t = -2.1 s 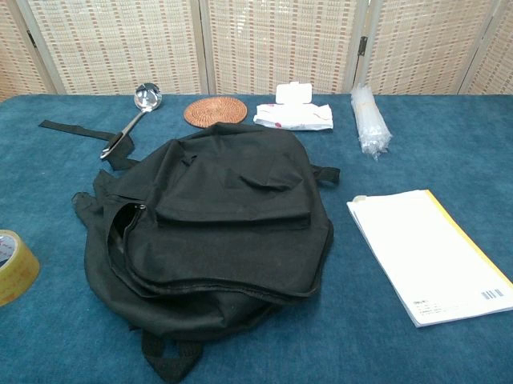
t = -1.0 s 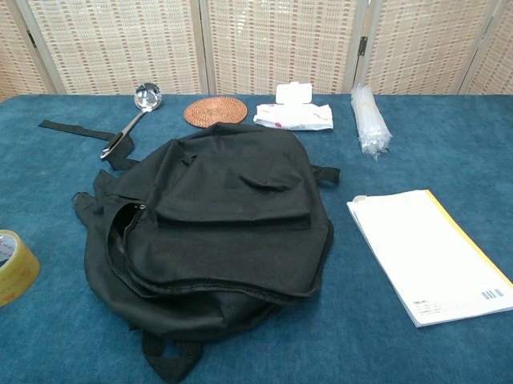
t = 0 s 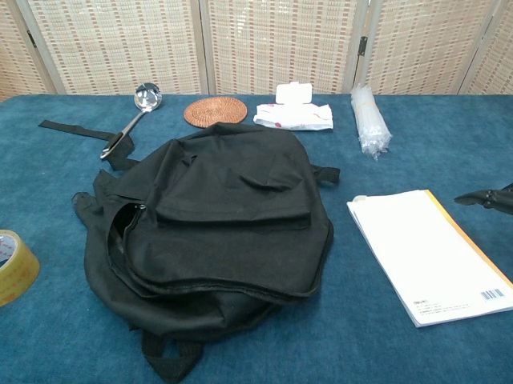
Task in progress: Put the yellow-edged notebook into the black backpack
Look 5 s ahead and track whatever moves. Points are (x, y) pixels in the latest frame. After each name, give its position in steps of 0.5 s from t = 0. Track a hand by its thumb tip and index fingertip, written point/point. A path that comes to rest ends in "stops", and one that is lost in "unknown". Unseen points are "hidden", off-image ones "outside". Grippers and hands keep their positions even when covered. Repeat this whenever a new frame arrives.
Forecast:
yellow-edged notebook: (429, 255) (414, 252) (387, 239) (379, 235) (374, 231) (364, 223) (348, 211) (336, 208) (326, 197) (325, 192) (329, 190)
right robot hand: (511, 282)/(455, 200) (491, 286)/(424, 206) (450, 283)/(386, 205) (435, 278)/(371, 206) (423, 270)/(367, 209) (409, 259)/(364, 213) (383, 237)/(347, 196) (361, 243)/(334, 214) (353, 222)/(336, 204) (354, 212)/(348, 203) (362, 210)/(359, 206)

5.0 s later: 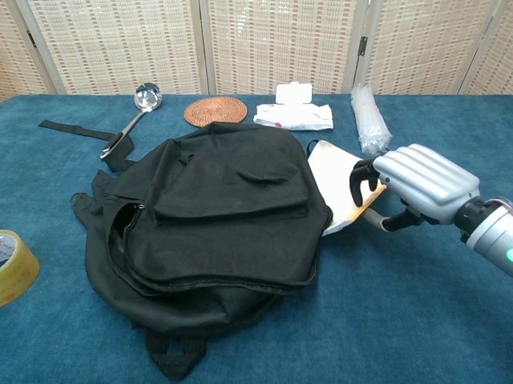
yellow-edged notebook: (329, 190) (387, 173) (474, 78) (501, 58) (503, 62) (498, 74) (495, 70) (475, 48) (365, 85) (203, 167) (184, 222)
black backpack: (205, 228) (205, 228) (205, 228) (205, 228) (205, 228) (205, 227) (204, 226) (204, 216) (203, 207) (202, 200) (201, 198)
left robot hand: outside outside (46, 205)/(111, 122) (125, 267)/(198, 198) (178, 292)/(242, 233) (198, 271)/(238, 230) (212, 220)/(227, 192) (206, 141)/(208, 117) (206, 95)/(202, 73) (215, 79)/(208, 58) (212, 74)/(206, 53)
right robot hand: (362, 210)/(359, 206) (422, 158)/(418, 152) outside outside outside outside outside outside outside (250, 126)/(244, 98) (235, 192)/(229, 180)

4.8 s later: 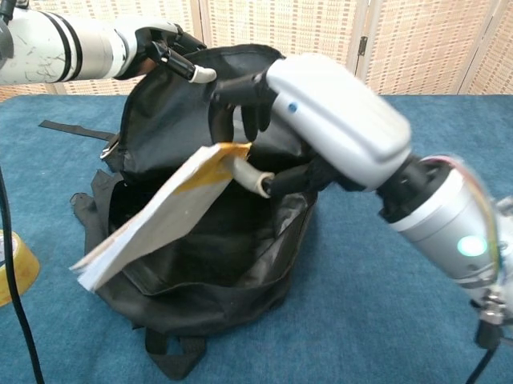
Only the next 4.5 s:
yellow-edged notebook: (164, 211) (205, 234) (211, 242) (205, 216) (201, 199) (209, 205) (215, 210) (215, 210) hidden hidden
black backpack: (201, 198) (201, 196) (201, 194) (201, 194) (201, 193) (200, 192) (202, 210) (204, 226) stops
left robot hand: (215, 75)/(208, 54) (208, 72)/(202, 51) (204, 69)/(200, 48) (206, 67)/(202, 46) (206, 64)/(202, 43) (205, 60)/(200, 39) (204, 68)/(209, 60) (196, 80)/(204, 61) (122, 79)/(139, 50) outside
right robot hand: (227, 161)/(221, 144) (245, 225)/(239, 217) (257, 233)/(254, 225) (241, 213)/(238, 207) (230, 201)/(226, 196) (238, 217)/(211, 165) (284, 238)/(235, 147) (386, 242)/(324, 143) (511, 206)/(465, 122) outside

